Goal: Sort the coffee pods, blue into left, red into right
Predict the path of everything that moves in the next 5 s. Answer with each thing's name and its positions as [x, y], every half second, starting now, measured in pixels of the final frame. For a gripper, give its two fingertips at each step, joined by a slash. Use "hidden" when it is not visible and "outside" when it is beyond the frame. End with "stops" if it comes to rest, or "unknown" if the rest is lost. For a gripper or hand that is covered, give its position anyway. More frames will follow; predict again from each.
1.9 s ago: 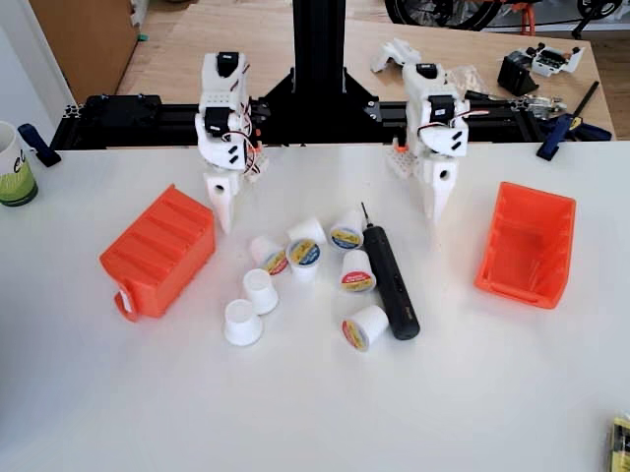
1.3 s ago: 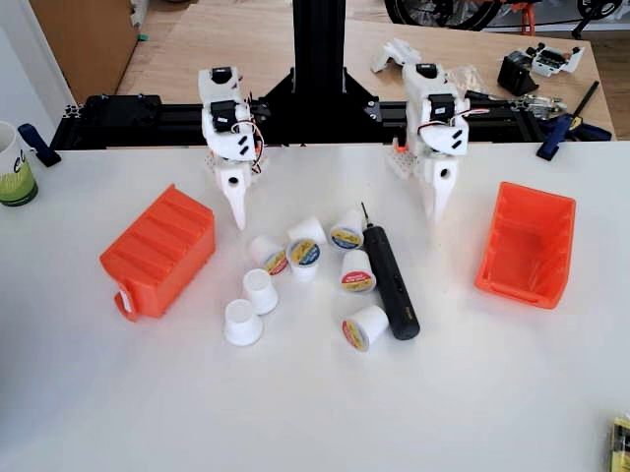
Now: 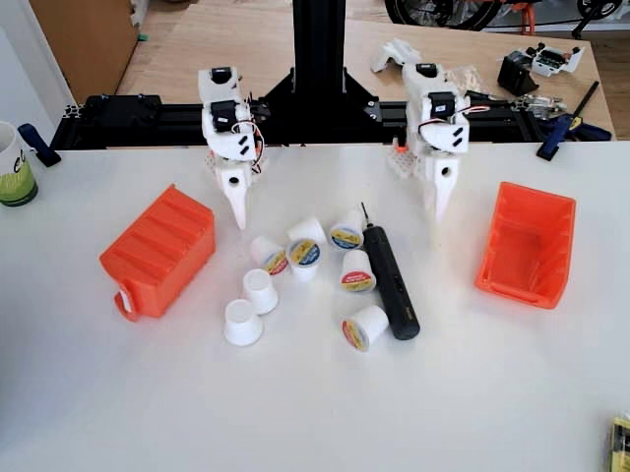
left gripper: [242, 229]/[244, 224] [240, 224]/[242, 219] [239, 222]/[241, 217] [237, 201]/[239, 196] [235, 187]/[237, 182] [239, 206]/[241, 201] [244, 235]/[246, 230] [237, 209]/[239, 204] [220, 189]/[226, 182] [162, 193]/[187, 180] [96, 202]/[139, 195]
right gripper: [438, 219]/[428, 211] [430, 225]/[428, 218] [433, 225]/[430, 218] [432, 221]/[430, 215] [431, 216]/[429, 210] [435, 225]/[433, 218] [443, 229]/[440, 223] [442, 231]/[439, 224] [441, 232]/[438, 225] [435, 231]/[433, 225] [429, 231]/[427, 225]

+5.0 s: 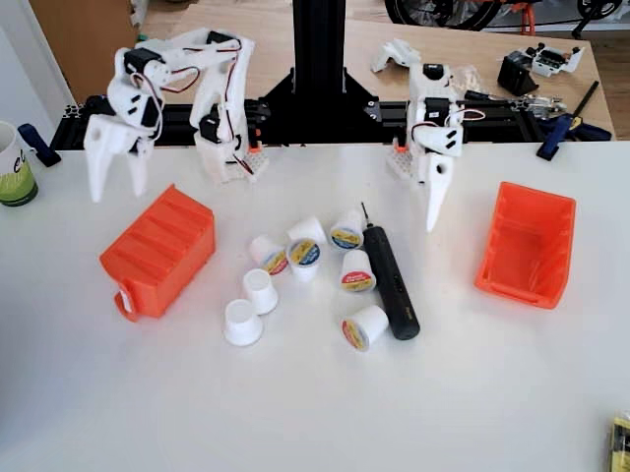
left gripper: [96, 202]/[139, 195] [90, 221]/[132, 211] [105, 233]/[146, 211] [106, 234]/[146, 211] [111, 232]/[150, 208] [123, 220]/[159, 202] [124, 216]/[159, 203] [132, 215]/[164, 201] [176, 215]/[195, 194] [208, 213]/[218, 188] [208, 210]/[218, 186]
right gripper: [429, 231]/[427, 225] [363, 213]/[360, 208] [282, 233]/[272, 225] [243, 263]/[232, 249] [209, 285]/[199, 265] [204, 280]/[195, 259] [208, 277]/[199, 252] [219, 253]/[209, 222] [278, 263]/[259, 231] [315, 272]/[290, 236] [313, 277]/[290, 244]

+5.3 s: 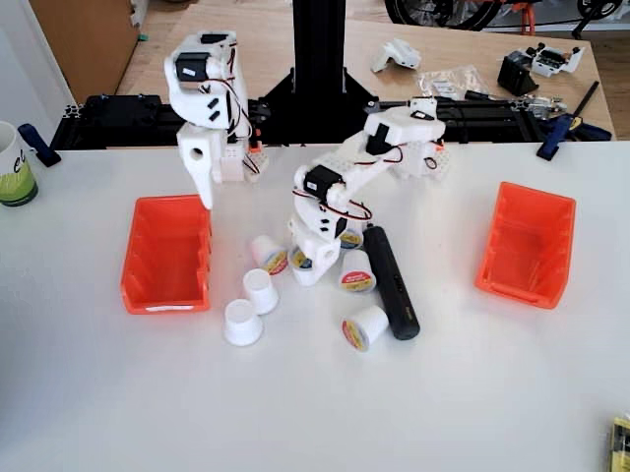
blue-lidded coffee pod: [304, 265] [271, 250] [202, 234] [164, 227] [171, 256] stops
left gripper: [209, 208]/[219, 184] [204, 190]/[215, 167] [204, 165]/[215, 147] [203, 159]/[215, 144] [204, 160]/[215, 144] [210, 171]/[221, 156] [216, 181]/[227, 164] [252, 191]/[264, 174] [305, 207]/[332, 189] [315, 217]/[357, 204] [329, 216]/[369, 214]
right gripper: [312, 280]/[290, 248] [281, 265]/[258, 232] [215, 246]/[190, 215] [195, 237]/[166, 200] [302, 240]/[250, 205] [349, 237]/[299, 204] [368, 234]/[325, 204] [367, 222]/[326, 194] [400, 196]/[351, 171] [438, 181]/[384, 163] [439, 180]/[386, 163]

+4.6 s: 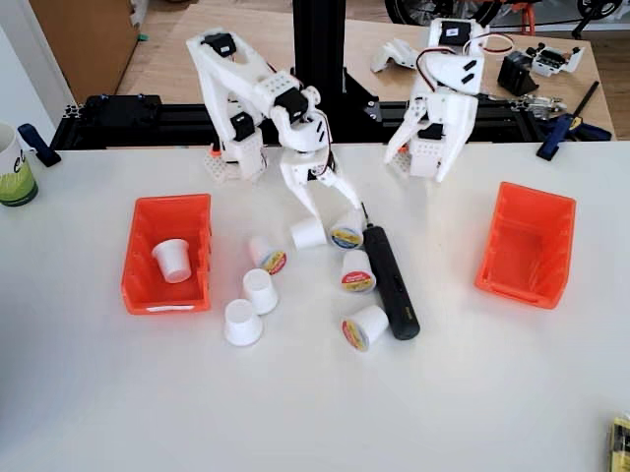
black electric screwdriver: [390, 278] [390, 278] [391, 278] [391, 278] [391, 278] [391, 278] [391, 278] [391, 278] [391, 278] [391, 278] [404, 275]
blue-lidded coffee pod: [348, 229] [348, 229] [338, 233] [333, 205] [268, 196] [148, 220] [160, 283] stops
blue-lidded coffee pod: [309, 233] [310, 232] [302, 236] [298, 239] [297, 239] [296, 238] [296, 238] [296, 238] [296, 238] [297, 238] [305, 237]
left gripper: [319, 218]/[359, 207] [332, 215]/[371, 215] [321, 226]/[359, 228] [315, 203]/[352, 202] [250, 198]/[287, 192] [128, 222]/[168, 213] [202, 221]/[255, 204] [273, 231]/[325, 205] [220, 249]/[276, 230] [229, 262]/[275, 239] [247, 262]/[283, 240]
right gripper: [439, 180]/[385, 162] [439, 180]/[386, 163] [440, 186]/[387, 170] [438, 190]/[388, 175] [430, 198]/[384, 183] [413, 205]/[370, 187] [405, 209]/[361, 191] [376, 263]/[326, 234] [386, 279]/[334, 254] [378, 278]/[332, 257] [375, 282]/[335, 268]

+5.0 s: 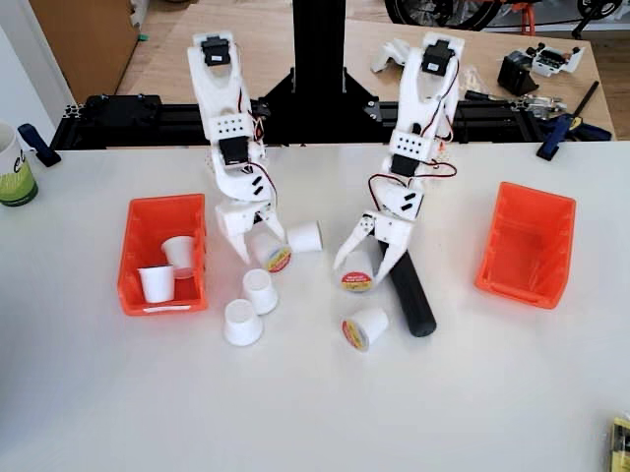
plain orange bin: [527, 246] [527, 246] [527, 246] [527, 246] [518, 240] [512, 237] stops
black electric screwdriver: [404, 275] [428, 271] [440, 269] [452, 266] stops
red-lidded coffee pod: [272, 253] [270, 254] [268, 255] [266, 257] [277, 252] [290, 211] [386, 236] [402, 244] stops
red-lidded coffee pod: [357, 271] [354, 273] [455, 241] [555, 209] [513, 267] stops
left gripper: [247, 262]/[283, 240] [256, 254]/[287, 240] [251, 256]/[284, 235] [245, 258]/[282, 229] [263, 268]/[289, 239] [274, 228]/[301, 200] [403, 212]/[426, 183] [382, 247]/[417, 223] [331, 241]/[366, 219] [285, 223]/[315, 201] [290, 238]/[316, 217]
right gripper: [375, 282]/[335, 268] [371, 285]/[339, 268] [475, 248]/[437, 237] [579, 210]/[535, 206] [552, 233]/[486, 208] [551, 185]/[475, 166] [494, 133]/[414, 116] [504, 136]/[423, 126] [471, 189]/[422, 170] [423, 250]/[413, 218] [403, 268]/[387, 234]

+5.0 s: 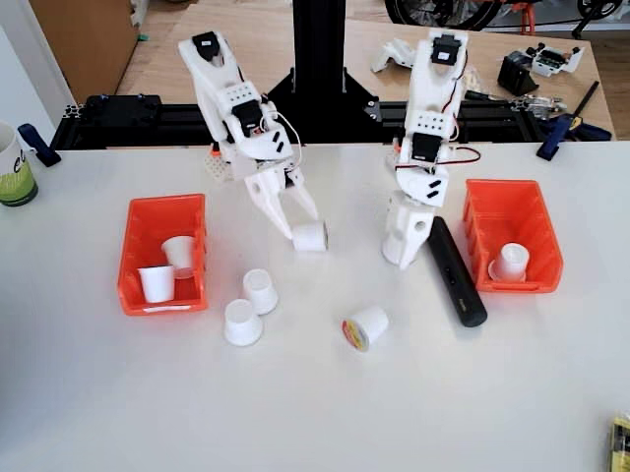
blue-lidded coffee pod: [310, 236] [311, 243] [314, 250] [316, 255] [297, 247] [214, 236] [160, 235] [157, 241] stops
red-lidded coffee pod: [400, 245] [402, 249] [407, 250] [412, 250] [414, 248] [414, 248] [414, 247] [434, 225] [479, 199] [519, 202] [504, 236]
left gripper: [290, 238]/[316, 217] [295, 258]/[316, 231] [299, 262]/[318, 235] [301, 264]/[319, 238] [281, 256]/[302, 231] [196, 242]/[225, 224] [139, 238]/[173, 225] [148, 236]/[182, 228] [197, 234]/[226, 227] [257, 250]/[281, 239] [248, 275]/[280, 263]
right gripper: [403, 268]/[387, 234] [404, 271]/[386, 238] [407, 270]/[390, 242] [409, 265]/[395, 243] [411, 254]/[400, 232] [425, 257]/[399, 220] [426, 262]/[406, 230] [447, 235]/[423, 209] [495, 206]/[466, 185] [534, 202]/[493, 173] [513, 222]/[460, 183]

